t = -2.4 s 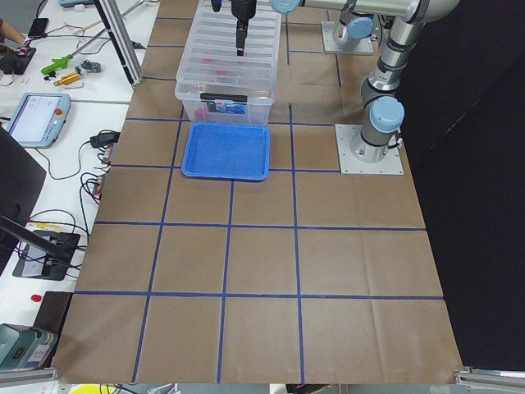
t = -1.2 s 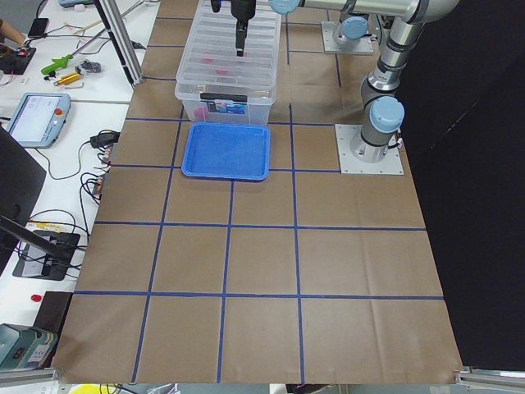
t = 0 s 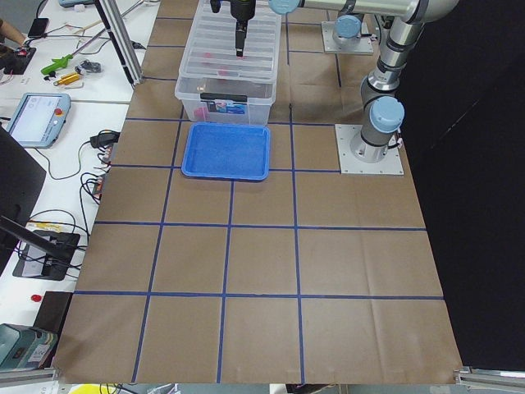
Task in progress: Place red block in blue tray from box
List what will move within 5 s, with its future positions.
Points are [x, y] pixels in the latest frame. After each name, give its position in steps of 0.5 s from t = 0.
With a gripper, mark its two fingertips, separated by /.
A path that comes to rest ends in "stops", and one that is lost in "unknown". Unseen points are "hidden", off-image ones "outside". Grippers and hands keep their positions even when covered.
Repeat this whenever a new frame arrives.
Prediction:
red block: hidden hidden hidden hidden hidden hidden hidden hidden hidden [226, 76] [227, 97]
clear ribbed plastic lid: [232, 34] [237, 23] [240, 16] stops
robot's left gripper: [240, 57]/[242, 41] [240, 57]/[242, 41] [238, 60]/[245, 45] [237, 69]/[255, 59] [230, 82]/[251, 78] [226, 91]/[246, 89] [229, 100]/[248, 99] [231, 107]/[248, 105] [232, 105]/[240, 104] [225, 85]/[233, 84] [215, 88]/[224, 86]
robot's right gripper: [255, 1]/outside outside outside outside outside stops

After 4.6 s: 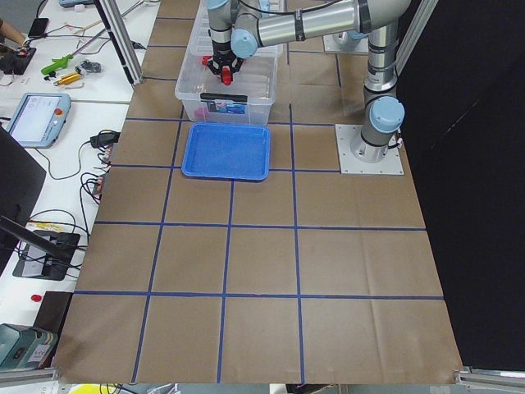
red block: [226, 76] [227, 100] [228, 123] [229, 147] [229, 149] [229, 149] [229, 149] [229, 149] [228, 152] [227, 157] [226, 162]
clear ribbed plastic lid: [240, 16] [240, 16] [240, 16] [240, 16] [240, 16] [240, 20] [240, 28] [240, 35] [240, 42] [239, 48] [238, 53]
blue tray: [226, 151] [226, 151] [226, 151] [226, 151] [226, 151] [226, 151] [226, 151] [226, 151] [226, 154] [225, 159] [223, 164]
robot's left gripper: [224, 82]/[232, 81] [215, 91]/[224, 89] [219, 125]/[228, 124] [226, 146]/[234, 145] [222, 149]/[235, 149] [217, 131]/[239, 128] [218, 92]/[241, 83] [226, 60]/[241, 47] [238, 54]/[242, 39] stops
robot's right gripper: outside outside outside outside outside outside outside outside [249, 1]/outside [246, 3]/outside outside

